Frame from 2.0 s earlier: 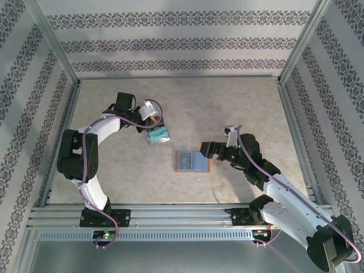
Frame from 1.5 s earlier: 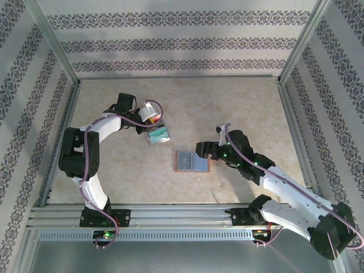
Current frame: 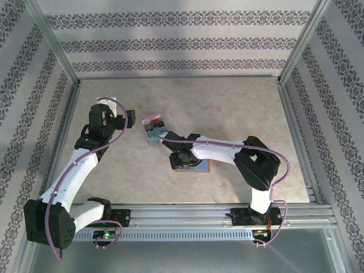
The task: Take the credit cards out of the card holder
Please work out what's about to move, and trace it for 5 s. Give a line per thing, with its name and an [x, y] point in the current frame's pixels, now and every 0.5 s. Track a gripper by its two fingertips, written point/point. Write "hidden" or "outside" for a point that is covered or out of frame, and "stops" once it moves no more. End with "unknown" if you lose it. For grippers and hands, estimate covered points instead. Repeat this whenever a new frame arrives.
robot's left gripper: [109, 110]/[130, 111] [108, 112]/[130, 112] [107, 111]/[129, 111] [104, 109]/[127, 109] [103, 109]/[125, 108] [109, 111]/[131, 112] [158, 139]/[174, 148] [175, 158]/[183, 162] [181, 163]/[183, 163] [184, 162]/[185, 163] [183, 160]/[184, 161]
robot's right gripper: [176, 164]/[189, 161] [178, 165]/[189, 163] [181, 164]/[186, 163] [184, 159]/[192, 158] [194, 160]/[203, 158] [208, 159]/[218, 159] [216, 156]/[226, 157] [209, 155]/[215, 156] [201, 156]/[206, 157] [196, 159]/[199, 160] [193, 161]/[198, 162]

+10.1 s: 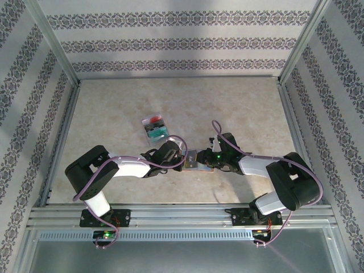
black VIP credit card: [192, 159] [191, 159] [192, 159] [194, 158] [196, 158] [197, 159] [197, 159] [197, 159] [197, 160] [197, 159] [201, 155]
robot's left gripper: [183, 160]/[183, 160] [183, 160]/[183, 160] [183, 160]/[183, 160] [181, 161]/[181, 161] [188, 153]/[189, 153] [195, 156]/[196, 157] [195, 157]/[196, 157] [192, 157]/[194, 158] [191, 158]/[193, 158] [191, 158]/[192, 158] [186, 157]/[188, 158]

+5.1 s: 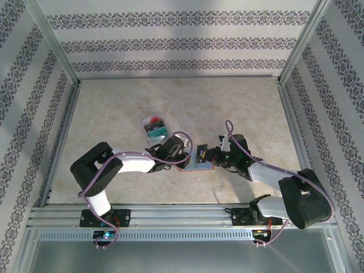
black VIP credit card: [201, 154] [203, 147] [202, 140] [199, 138] [199, 137] [199, 135] [192, 132] [182, 131] [170, 129] [165, 126] [162, 125]
robot's left gripper: [186, 157]/[188, 158] [182, 143]/[190, 145] [187, 141]/[194, 142] [191, 136]/[195, 137] [194, 136]/[196, 136] [195, 133]/[196, 133] [190, 133]/[191, 133] [178, 130]/[179, 130] [166, 126]/[166, 127] [163, 124]/[163, 125] [160, 125]/[160, 126]
robot's right gripper: [203, 155]/[203, 156] [205, 150]/[205, 150] [204, 142]/[204, 142] [200, 141]/[200, 141] [200, 140]/[200, 140] [200, 138]/[200, 138] [197, 138]/[201, 140] [199, 142]/[208, 145] [202, 145]/[212, 150] [202, 146]/[214, 152] [203, 147]/[214, 153]

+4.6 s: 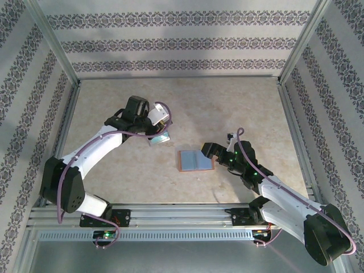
black VIP credit card: [164, 126] [161, 125] [158, 125] [156, 123] stops
robot's left gripper: [163, 125]/[163, 125] [159, 124]/[159, 125] [155, 125]/[155, 125] [154, 122]/[154, 123] [154, 123]/[154, 123] [152, 123]/[154, 128] [150, 108]/[155, 119] [131, 107]/[148, 120] [116, 116]/[137, 119] [111, 117]/[133, 117] [111, 117]/[133, 117]
robot's right gripper: [202, 146]/[214, 152] [203, 147]/[214, 153] [203, 147]/[215, 153] [203, 147]/[215, 153] [204, 146]/[215, 152] [204, 146]/[216, 153] [197, 148]/[210, 151] [188, 156]/[198, 155] [181, 164]/[193, 161] [183, 166]/[195, 163] [183, 167]/[196, 163]

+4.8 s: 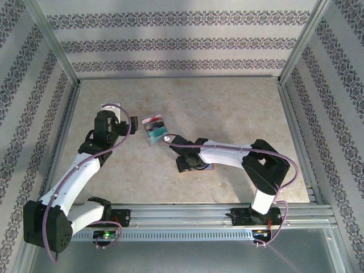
robot's left gripper: [111, 117]/[133, 118] [111, 117]/[133, 118] [112, 117]/[133, 118] [112, 116]/[133, 117] [112, 118]/[133, 119] [112, 118]/[133, 119] [112, 118]/[134, 119] [113, 118]/[135, 120] [124, 121]/[145, 123] [128, 125]/[148, 127] [151, 140]/[159, 142]
robot's right gripper: [183, 167]/[196, 163] [183, 167]/[196, 164] [187, 164]/[194, 163] [191, 159]/[200, 157] [203, 159]/[212, 158] [194, 159]/[200, 158] [182, 165]/[193, 161] [180, 166]/[189, 163] [188, 162]/[193, 160] [202, 161]/[207, 159] [204, 157]/[209, 156]

